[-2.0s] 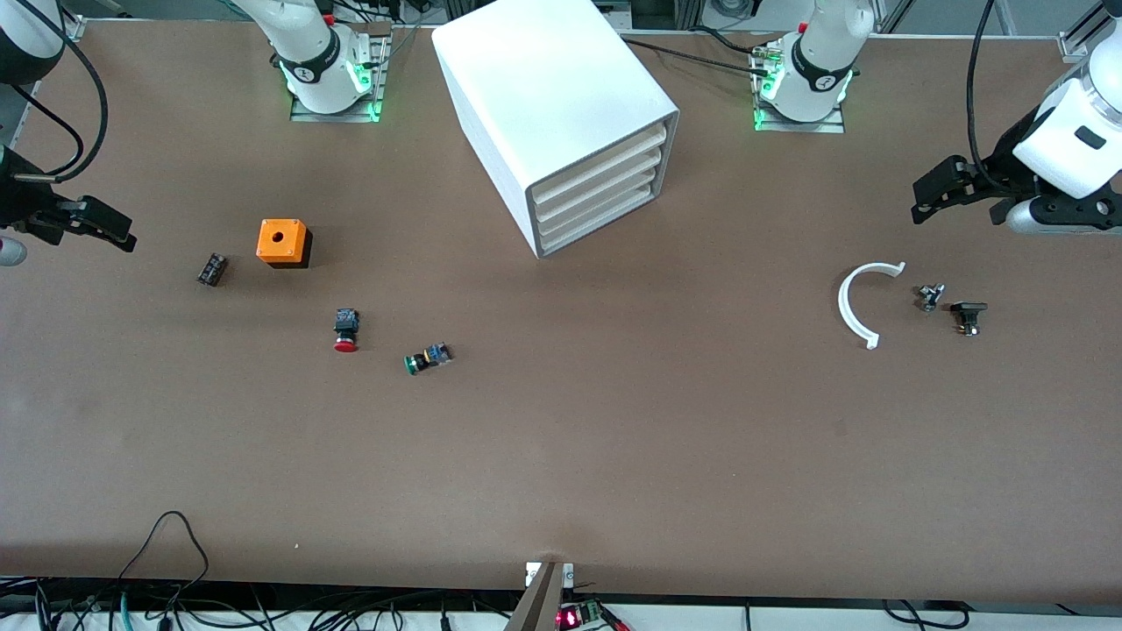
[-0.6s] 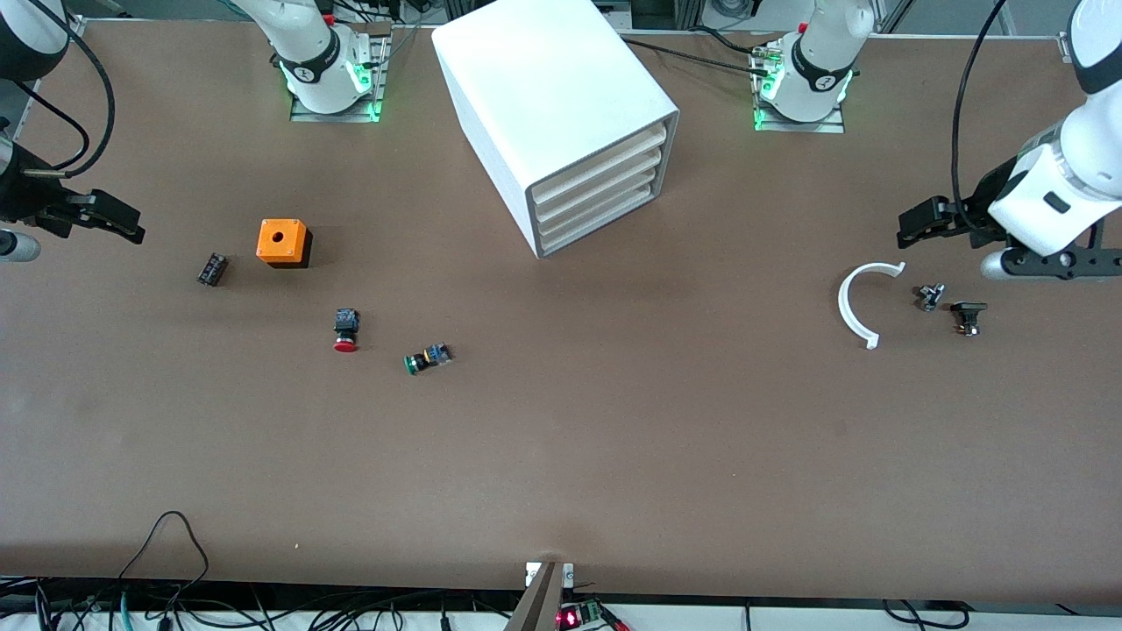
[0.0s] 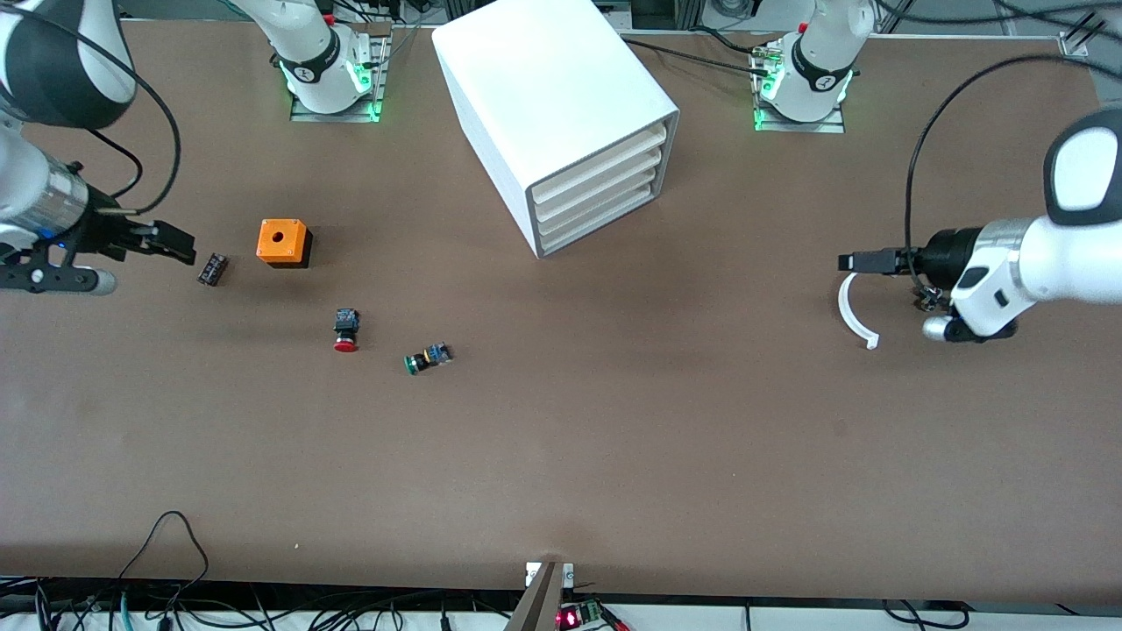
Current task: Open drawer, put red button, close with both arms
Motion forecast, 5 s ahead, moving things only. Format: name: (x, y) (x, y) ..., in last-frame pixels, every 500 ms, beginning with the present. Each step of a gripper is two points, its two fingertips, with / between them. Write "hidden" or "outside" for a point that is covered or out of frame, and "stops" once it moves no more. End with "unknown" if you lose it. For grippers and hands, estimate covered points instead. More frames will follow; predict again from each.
red push button: (347, 330) (347, 330) (347, 330) (347, 330) (347, 330) (347, 330) (347, 330) (348, 336) (344, 348) (332, 369) (373, 363)
white drawer: (568, 130) (568, 130) (568, 130) (568, 130) (568, 130) (573, 137) (603, 185) (618, 211) (628, 226) stops
robot's left gripper: (838, 262)/(882, 262) (740, 247)/(763, 245) (655, 209)/(676, 213) (619, 187)/(643, 196) (613, 174)/(636, 187) (611, 173)/(626, 182) (645, 215)/(652, 220) (684, 259)/(696, 266) (768, 293)/(797, 310) (894, 262)/(944, 285) (950, 215)/(1022, 226)
robot's right gripper: (126, 256)/(189, 259) (177, 295)/(235, 296) (250, 317)/(304, 318) (285, 322)/(334, 323) (304, 318)/(350, 319) (315, 318)/(359, 318) (321, 318)/(361, 318) (338, 319)/(358, 318) (332, 336)/(352, 335) (307, 356)/(330, 353) (343, 362)/(368, 353)

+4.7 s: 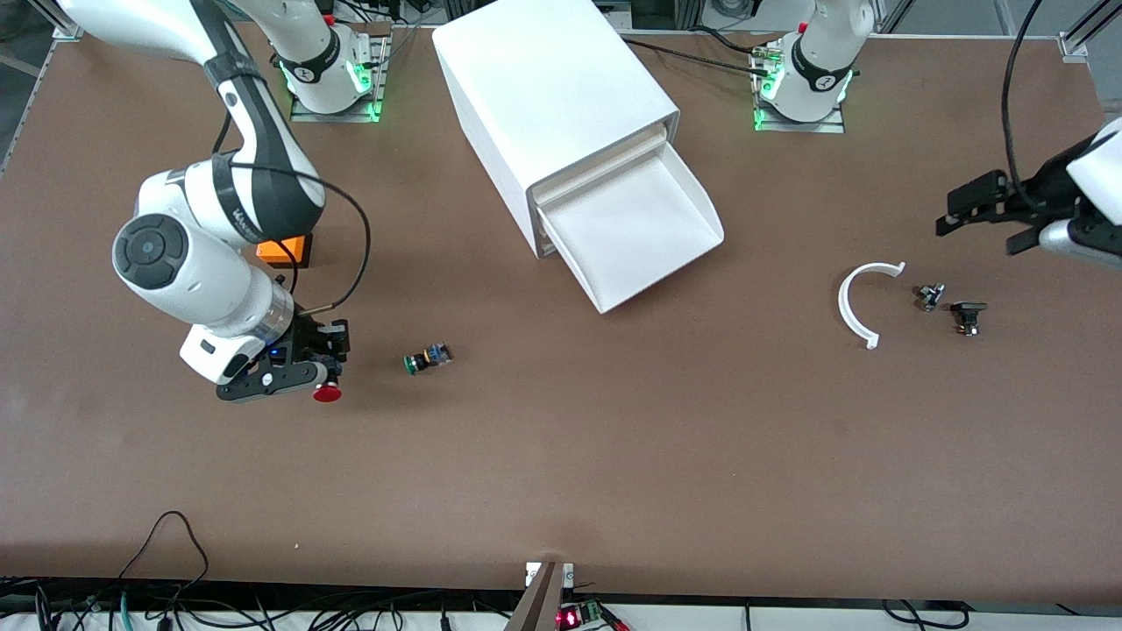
red push button: (328, 377) (401, 355) (478, 324) (562, 274) (617, 236) (621, 234) (625, 231) (620, 239) stops
robot's left gripper: (936, 232)/(1000, 250) (950, 216)/(1022, 225) (943, 217)/(1015, 222) (931, 204)/(991, 210) (904, 225)/(950, 231) (908, 228)/(953, 233) (909, 228)/(953, 233) (908, 230)/(952, 235) (852, 297)/(896, 296) (730, 319)/(774, 305) (653, 291)/(693, 268)
robot's right gripper: (315, 362)/(339, 357) (369, 358)/(393, 345) (465, 322)/(483, 301) (538, 287)/(548, 264) (591, 259)/(593, 238) (599, 256)/(596, 237) (609, 251)/(603, 232) (605, 257)/(597, 224) (593, 266)/(596, 220) (465, 333)/(503, 282) (359, 358)/(421, 333)

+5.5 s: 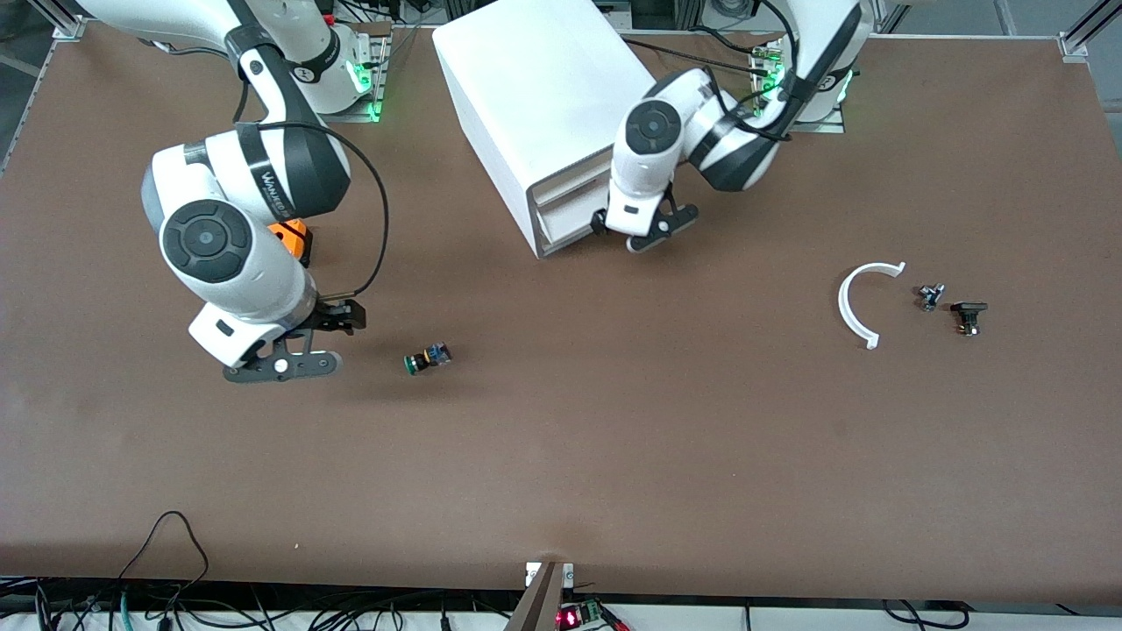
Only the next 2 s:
robot's left gripper: (607, 229)/(646, 206) (600, 212)/(640, 191) (675, 281)/(721, 264) (795, 269)/(857, 264) (908, 212)/(984, 216)
robot's right gripper: (284, 333)/(346, 329) (202, 318)/(262, 330) (118, 299)/(181, 318) (56, 258)/(124, 275) (57, 242)/(127, 248)

